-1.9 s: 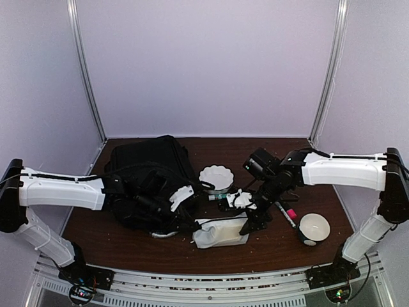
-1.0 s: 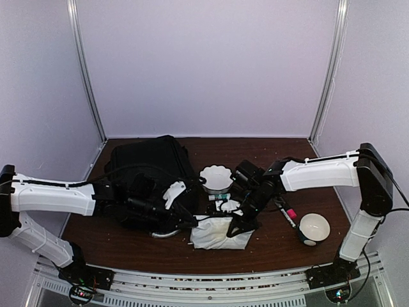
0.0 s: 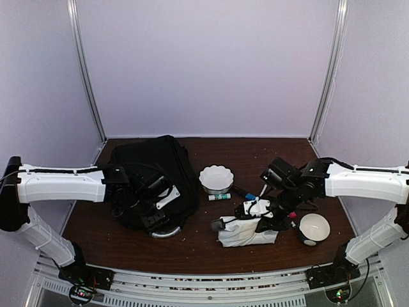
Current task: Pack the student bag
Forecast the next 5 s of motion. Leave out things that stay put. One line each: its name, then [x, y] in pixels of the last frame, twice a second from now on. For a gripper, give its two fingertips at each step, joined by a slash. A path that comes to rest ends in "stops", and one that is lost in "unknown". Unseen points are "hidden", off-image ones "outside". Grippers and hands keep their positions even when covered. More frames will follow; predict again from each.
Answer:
black backpack: [154, 184] [154, 184] [155, 184] [154, 185] [151, 186] [151, 187] [152, 189] [153, 190] [155, 193] [159, 196] [161, 197]
white zippered pouch: [247, 231] [242, 228] [235, 223] [204, 219] [171, 218] [150, 202] [141, 197] [141, 194] [149, 196] hidden hidden
left gripper: [168, 221]/[153, 232] [168, 214]/[152, 223] [168, 201]/[152, 211] [154, 187]/[142, 195] [142, 179]/[134, 184] [137, 176]/[130, 180] [134, 175]/[128, 180] [134, 176]/[127, 180] [139, 185]/[132, 189] [152, 202]/[145, 207] [160, 209]/[150, 215]
right gripper: [255, 230]/[263, 232] [251, 227]/[259, 228] [245, 223]/[253, 224] [216, 216]/[224, 218] [180, 221]/[187, 223] [154, 213]/[162, 217] [138, 209]/[145, 214] [137, 209]/[144, 216] [153, 221]/[164, 227] [195, 240]/[209, 243] [218, 238]/[232, 240]

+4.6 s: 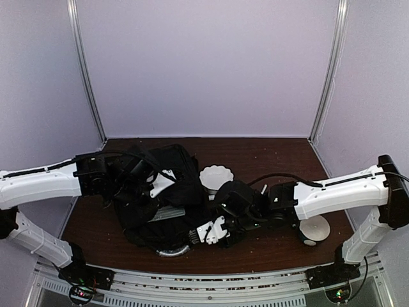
left gripper: [157, 207]/[149, 212] [161, 210]/[151, 216] [151, 217]/[140, 224] [127, 229]/[119, 235] [124, 235]/[116, 241] [126, 237]/[119, 243] [130, 239]/[124, 245] [130, 239]/[124, 244] [130, 243]/[125, 246] [144, 244]/[140, 247] [159, 245]/[156, 249]
right gripper: [208, 245]/[222, 248] [222, 236]/[235, 237] [208, 234]/[221, 235] [169, 238]/[181, 241] [154, 233]/[165, 236] [155, 217]/[161, 220] [157, 210]/[161, 213] [157, 210]/[161, 213] [157, 208]/[161, 211] [175, 218]/[180, 221] [193, 229]/[200, 232]

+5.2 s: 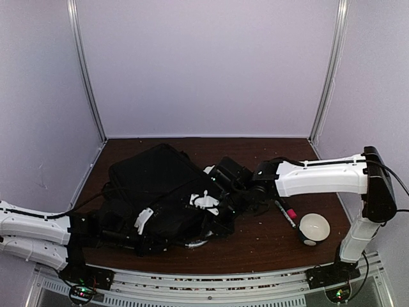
black backpack: [162, 195] [164, 195] [165, 195] [165, 195] [165, 195] [154, 192] [137, 189] stops
left gripper: [167, 246]/[164, 249] [167, 241]/[162, 246] [143, 230]/[138, 236] [135, 220]/[132, 225] [129, 212]/[127, 216] [122, 212]/[119, 217] [114, 217]/[110, 222] [118, 215]/[114, 221] stops
right gripper: [202, 235]/[210, 237] [194, 242]/[202, 244] [172, 251]/[177, 254] [171, 250]/[176, 253] [171, 249]/[176, 252] [171, 224]/[176, 227] [176, 212]/[181, 215] [174, 226]/[183, 229] [164, 227]/[173, 230] stops

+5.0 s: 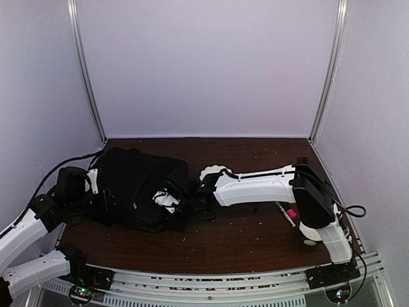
left gripper: [118, 214]/[114, 220] [118, 214]/[114, 220] [118, 214]/[114, 220] [130, 220]/[124, 226] [149, 234]/[142, 240] [152, 238]/[145, 243] [154, 236]/[147, 241] [155, 233]/[149, 238] [149, 233]/[143, 238] [145, 235]/[138, 240] [153, 235]/[145, 240]
right gripper: [165, 227]/[173, 230] [160, 227]/[168, 231] [164, 229]/[171, 233] [168, 225]/[174, 229] [174, 222]/[179, 225] [175, 221]/[180, 224] [177, 219]/[182, 222] [180, 216]/[185, 219] [186, 203]/[190, 206] [191, 189]/[194, 192] [191, 199]/[195, 202]

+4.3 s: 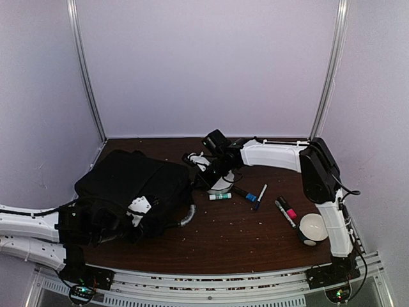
black backpack: [135, 192] [138, 193] [140, 195] [143, 196] [143, 196] [145, 197] stops
left gripper: [142, 235]/[135, 240] [150, 235]/[143, 240] [158, 234]/[150, 240] [166, 233]/[158, 240] [176, 235]/[167, 242] [165, 235]/[158, 242] [162, 236]/[154, 243] [158, 228]/[150, 237] [147, 206]/[139, 219] [116, 190]/[112, 202] [112, 203]/[108, 213]
right gripper: [191, 185]/[194, 189] [191, 195]/[195, 199] [191, 205]/[196, 209] [191, 215]/[196, 219] [192, 215]/[197, 218] [195, 199]/[199, 203] [193, 191]/[197, 195] [194, 185]/[199, 188] [203, 171]/[211, 174] [203, 164]/[212, 168] [194, 178]/[203, 181]

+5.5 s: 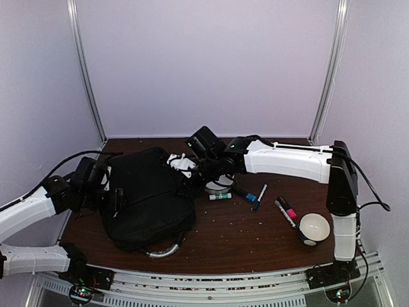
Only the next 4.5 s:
black highlighter with blue cap: [243, 193] [243, 193] [243, 193] [243, 193] [243, 193] [243, 193] [243, 193] [246, 194] [248, 199] [240, 207]
left gripper: [126, 201]/[121, 212] [141, 198]/[133, 209] [156, 194]/[146, 206] [165, 185]/[154, 198] [171, 175]/[160, 189] [170, 176]/[160, 190] [169, 176]/[159, 190] [172, 178]/[162, 192] [190, 194]/[181, 204] [212, 216]/[203, 221]
right gripper: [175, 193]/[185, 197] [183, 192]/[192, 196] [190, 191]/[200, 195] [221, 188]/[229, 193] [251, 188]/[257, 192] [248, 194]/[255, 199] [247, 196]/[254, 201] [251, 198]/[257, 202] [253, 201]/[258, 205] [244, 209]/[249, 212]

